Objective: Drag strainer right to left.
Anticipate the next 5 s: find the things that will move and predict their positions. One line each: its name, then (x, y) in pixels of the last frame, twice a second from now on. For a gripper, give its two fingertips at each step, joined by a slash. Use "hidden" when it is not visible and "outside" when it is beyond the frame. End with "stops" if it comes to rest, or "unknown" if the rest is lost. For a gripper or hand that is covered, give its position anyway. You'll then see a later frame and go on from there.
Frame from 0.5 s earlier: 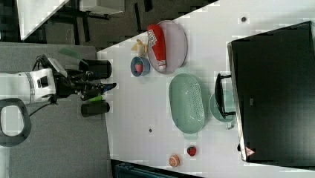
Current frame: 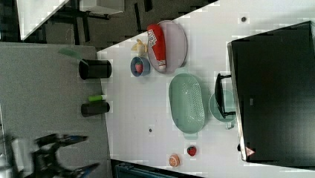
green strainer: (188, 103) (188, 103) (188, 103) (188, 103) (188, 103) (183, 104) (171, 105) (160, 107) (149, 109) (142, 110) (136, 111)
robot gripper: (88, 137)/(99, 164) (126, 123)/(134, 147) (164, 108)/(169, 129) (181, 98)/(184, 117) (184, 98)/(186, 118) (181, 99)/(183, 118) (168, 100)/(170, 118) (158, 102)/(160, 119) (148, 104)/(149, 121) (141, 105)/(142, 121) (136, 106)/(137, 121)

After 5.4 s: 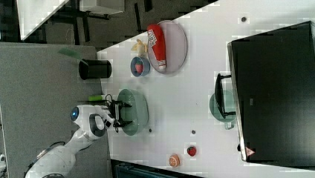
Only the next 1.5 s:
robot gripper: (132, 106)/(132, 121) (120, 100)/(122, 115) (108, 94)/(112, 109) (101, 90)/(106, 105)

